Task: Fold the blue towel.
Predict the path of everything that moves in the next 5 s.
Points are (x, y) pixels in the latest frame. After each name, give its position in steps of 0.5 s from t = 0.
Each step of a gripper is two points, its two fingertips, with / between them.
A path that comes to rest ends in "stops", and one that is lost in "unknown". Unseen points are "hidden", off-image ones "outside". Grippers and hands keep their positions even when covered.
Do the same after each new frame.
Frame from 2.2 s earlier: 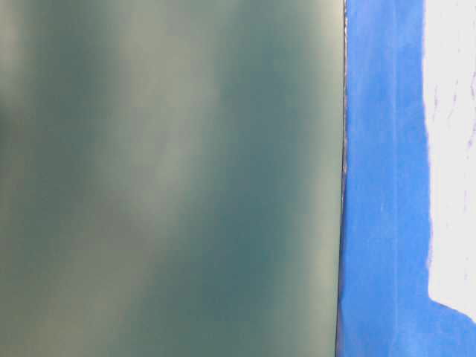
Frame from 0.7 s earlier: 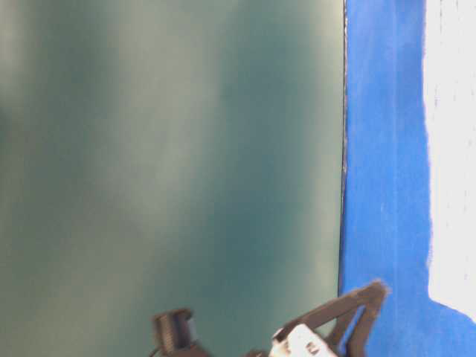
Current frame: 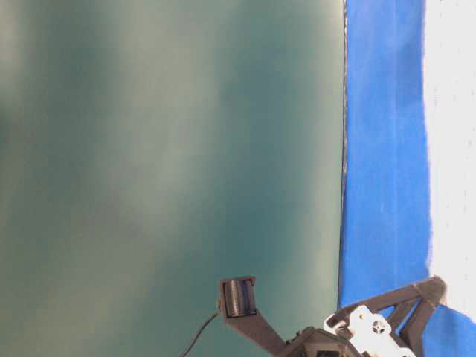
white towel with blue stripes: (453, 152) (453, 152) (450, 155) (447, 156) (462, 149) hidden hidden hidden hidden hidden hidden
robot's left gripper: (408, 286)/(435, 280) (428, 289)/(432, 288) (404, 283)/(408, 282) (395, 283)/(399, 282) (446, 314)/(453, 318) outside outside outside outside (459, 324)/outside outside

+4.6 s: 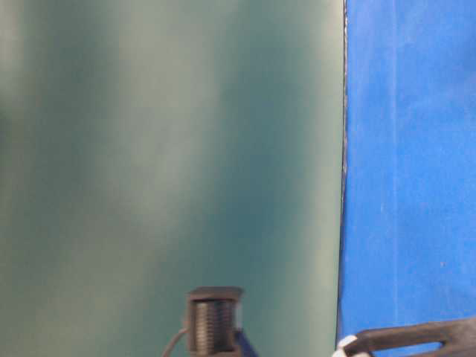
white towel with blue stripes: hidden hidden hidden (467, 297) (420, 198) (401, 127) (391, 65) (385, 7) (375, 5) (401, 37) (430, 82)
robot's left gripper: (470, 322)/outside outside outside outside (366, 352)/(369, 356) (333, 269)/(335, 273) (350, 89)/(352, 87) outside outside outside outside
robot's right gripper: outside outside outside outside outside outside outside (233, 38)/(231, 29) outside (317, 113)/(312, 103) (330, 141)/(324, 130)

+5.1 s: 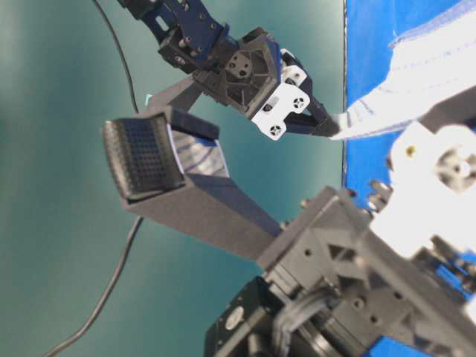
white towel with blue stripes: (428, 83) (435, 100) (435, 100) (435, 100) (435, 100) (435, 100) (435, 100) (433, 99) (433, 96) (424, 91) (425, 91)
robot's left gripper: outside (471, 193)/outside (312, 245)/(307, 256) (228, 294)/(214, 317) (241, 239)/(233, 235) (319, 213)/(326, 185) (371, 192)/(389, 161) (389, 184)/(397, 170) (395, 168)/(397, 166) (363, 161)/(365, 159) (356, 163)/(358, 161)
robot's right gripper: (330, 142)/(324, 130) (307, 127)/(294, 103) (215, 16)/(220, 22) outside outside (348, 48)/(336, 27) (404, 70)/(387, 46) (407, 68)/(395, 54) (407, 65)/(400, 57) (368, 61)/(362, 53) (373, 64)/(367, 57)

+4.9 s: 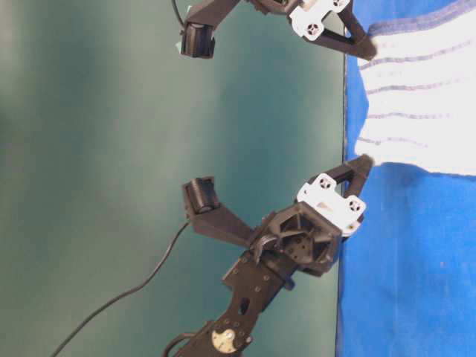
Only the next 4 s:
white towel with blue stripes: (422, 91) (438, 90) (446, 89) hidden hidden hidden hidden hidden hidden
robot's left gripper: (360, 161)/(362, 159) (383, 168)/(386, 167) outside outside outside outside (316, 281)/(344, 352) outside outside
robot's right gripper: (370, 63)/(364, 56) (387, 44)/(380, 44) outside outside outside outside outside outside outside

